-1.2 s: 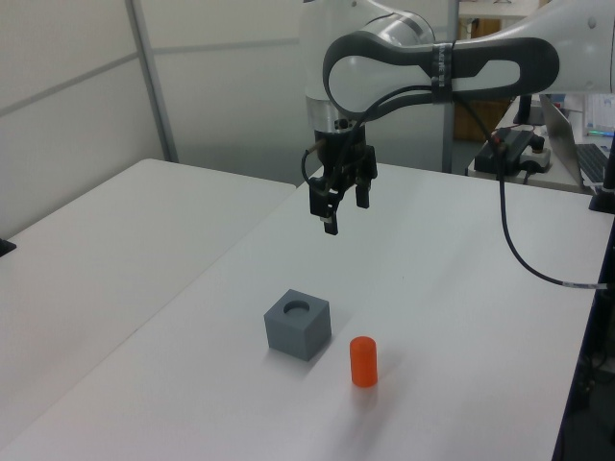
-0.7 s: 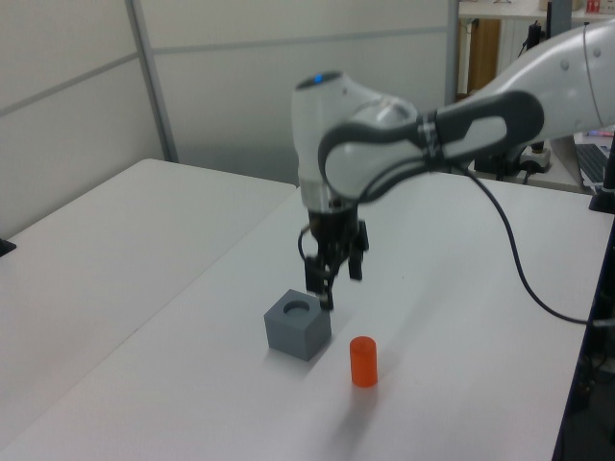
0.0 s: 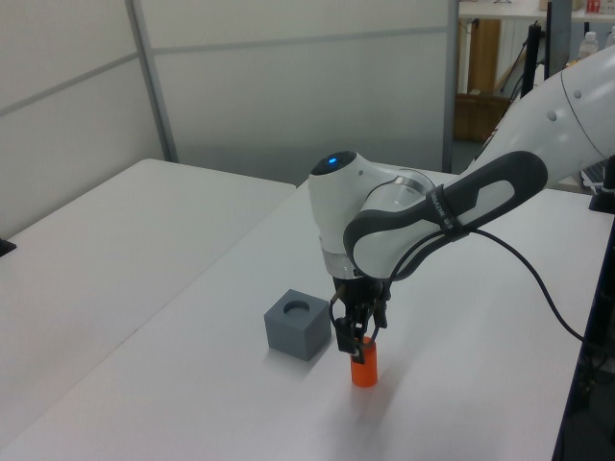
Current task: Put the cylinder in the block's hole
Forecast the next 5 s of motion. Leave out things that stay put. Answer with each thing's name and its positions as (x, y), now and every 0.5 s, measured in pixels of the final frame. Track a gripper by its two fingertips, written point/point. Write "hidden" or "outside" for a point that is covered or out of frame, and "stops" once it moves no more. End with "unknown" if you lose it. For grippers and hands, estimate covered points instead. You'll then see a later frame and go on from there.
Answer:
orange cylinder: (363, 362) (365, 359) (351, 339) (323, 312) (299, 291) (297, 296) stops
gripper: (380, 328)/(359, 361) (375, 341)/(364, 360) (365, 331)/(354, 349) (335, 281)/(322, 298) (310, 275)/(297, 290) (309, 279)/(296, 295) (313, 266)/(290, 294) (344, 221)/(316, 249) (359, 197)/(330, 224) (362, 196)/(331, 221) (363, 193)/(331, 215)

